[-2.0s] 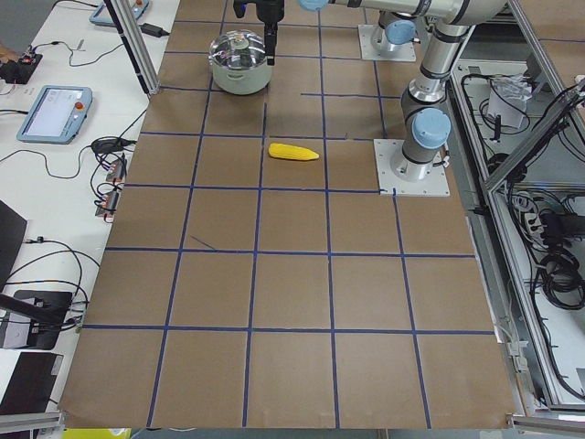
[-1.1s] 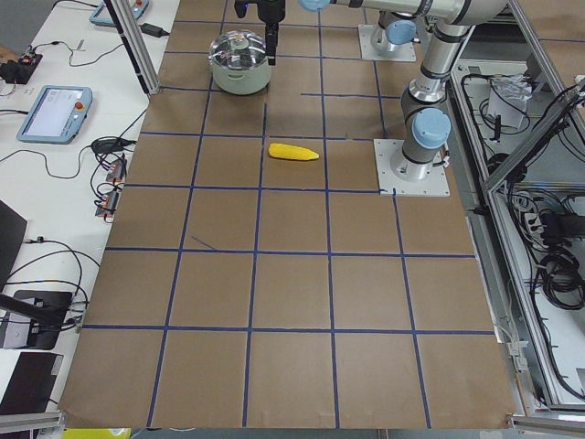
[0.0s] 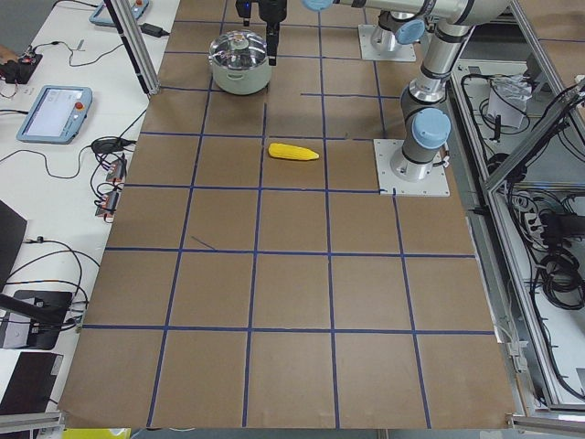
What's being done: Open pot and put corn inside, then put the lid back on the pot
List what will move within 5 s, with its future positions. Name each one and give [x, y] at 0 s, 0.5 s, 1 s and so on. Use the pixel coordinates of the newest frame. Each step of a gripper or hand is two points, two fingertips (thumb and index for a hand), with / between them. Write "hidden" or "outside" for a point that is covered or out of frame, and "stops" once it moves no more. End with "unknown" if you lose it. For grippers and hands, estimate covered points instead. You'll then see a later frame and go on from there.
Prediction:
glass pot lid: [238, 48] [238, 48] [238, 48] [238, 48] [238, 48] [232, 37] [226, 26] [223, 19] hidden hidden hidden
robot's left gripper: [273, 66]/[274, 48] [273, 66]/[274, 48] [272, 66]/[274, 49] [272, 66]/[274, 49] [273, 66]/[274, 49] [273, 66]/[274, 48] [274, 75]/[277, 57] [278, 123]/[283, 103] [282, 152]/[287, 133] [284, 162]/[289, 145] [286, 158]/[288, 149]
robot's right gripper: [246, 28]/[246, 14] [237, 40]/[236, 26] [237, 45]/[236, 32] [240, 48]/[238, 34] [240, 47]/[239, 36] [240, 45]/[239, 38] [234, 34]/[234, 27] outside outside outside outside

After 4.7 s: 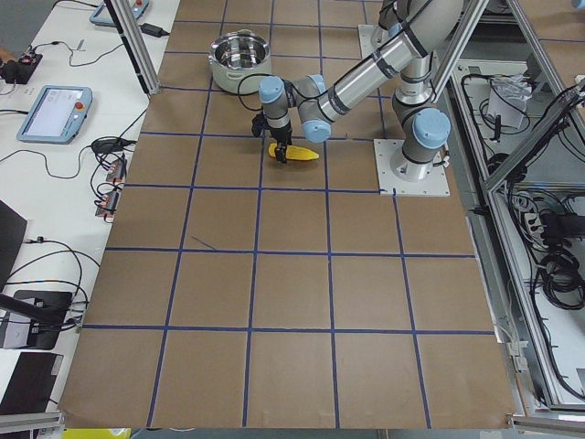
yellow corn cob: [292, 152] [283, 134] [273, 117] [252, 85] [231, 53] [231, 51] [232, 51] [235, 54] [238, 58] stops
robot's left gripper: [285, 162]/[289, 146] [284, 154]/[285, 147] [267, 123]/[268, 117] [243, 80]/[244, 74] [225, 59]/[226, 53] [223, 52]/[223, 47] [226, 56]/[226, 50] [227, 59]/[229, 42] [225, 73]/[229, 54] [261, 90]/[263, 71] [276, 73]/[276, 54]

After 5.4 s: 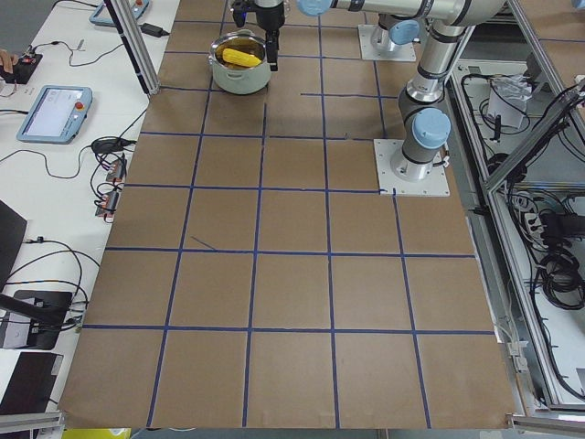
glass pot lid: hidden hidden [243, 38] [241, 44] [239, 46] stops
robot's right gripper: [257, 5]/outside [248, 22]/[248, 15] [247, 33]/[247, 26] [243, 40]/[243, 33] [243, 46]/[242, 39] stops

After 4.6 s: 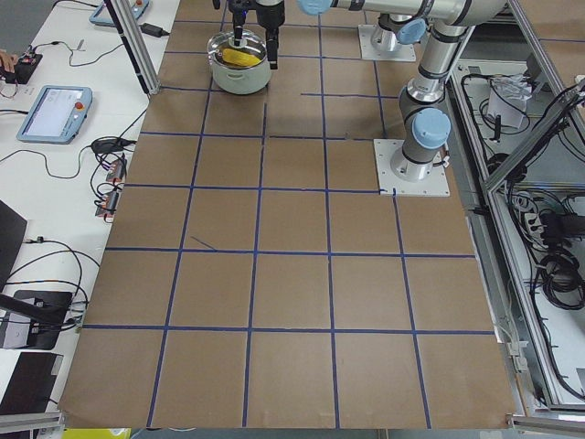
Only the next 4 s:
human hand: [8, 70]/[17, 59] [8, 70]/[18, 59] [8, 70]/[18, 59] [8, 71]/[17, 59] [6, 71]/[18, 58] [6, 72]/[21, 58] [6, 73]/[22, 58] [5, 66]/[19, 53] [3, 55]/[14, 46]
robot's right gripper: [238, 46]/[238, 38] [239, 45]/[238, 37] [239, 45]/[238, 38] [239, 45]/[238, 33] [236, 27]/[236, 14] outside outside outside outside

